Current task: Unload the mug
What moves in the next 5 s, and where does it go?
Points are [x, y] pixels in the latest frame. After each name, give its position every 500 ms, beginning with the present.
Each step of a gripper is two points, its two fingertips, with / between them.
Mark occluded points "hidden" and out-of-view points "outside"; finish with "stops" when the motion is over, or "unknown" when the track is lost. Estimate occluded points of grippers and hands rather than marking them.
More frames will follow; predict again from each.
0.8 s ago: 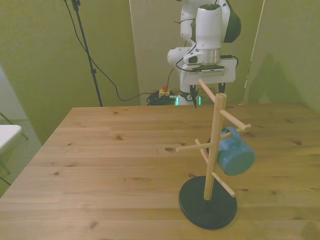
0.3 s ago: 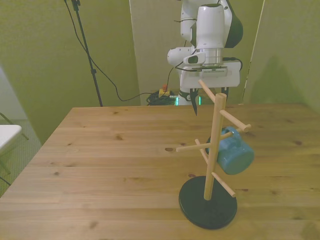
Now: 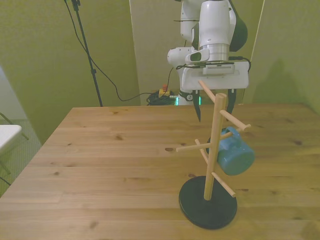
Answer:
blue enamel mug: [231, 151] [230, 151] [231, 151] [231, 151] [234, 152] [236, 152] [236, 152] [238, 148] [239, 141] [249, 134] [270, 124]
gripper: [201, 119]/[227, 119] [207, 125]/[237, 125] [216, 136]/[248, 136] [222, 148]/[255, 148] [229, 158]/[263, 159] [236, 158]/[261, 159] [246, 157]/[255, 158] [253, 154]/[253, 154] [255, 144]/[255, 144] [269, 134]/[269, 134] [301, 130]/[301, 130]

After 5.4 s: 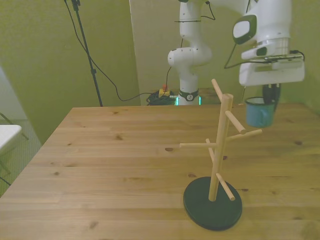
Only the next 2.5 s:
blue enamel mug: [260, 112] [189, 110] [181, 125] [178, 134] [180, 136] [181, 136]
gripper: [274, 113]/[274, 113] [201, 113]/[201, 113] [184, 130]/[184, 130] [190, 137]/[190, 137] [192, 138]/[192, 138] [186, 136]/[191, 136]

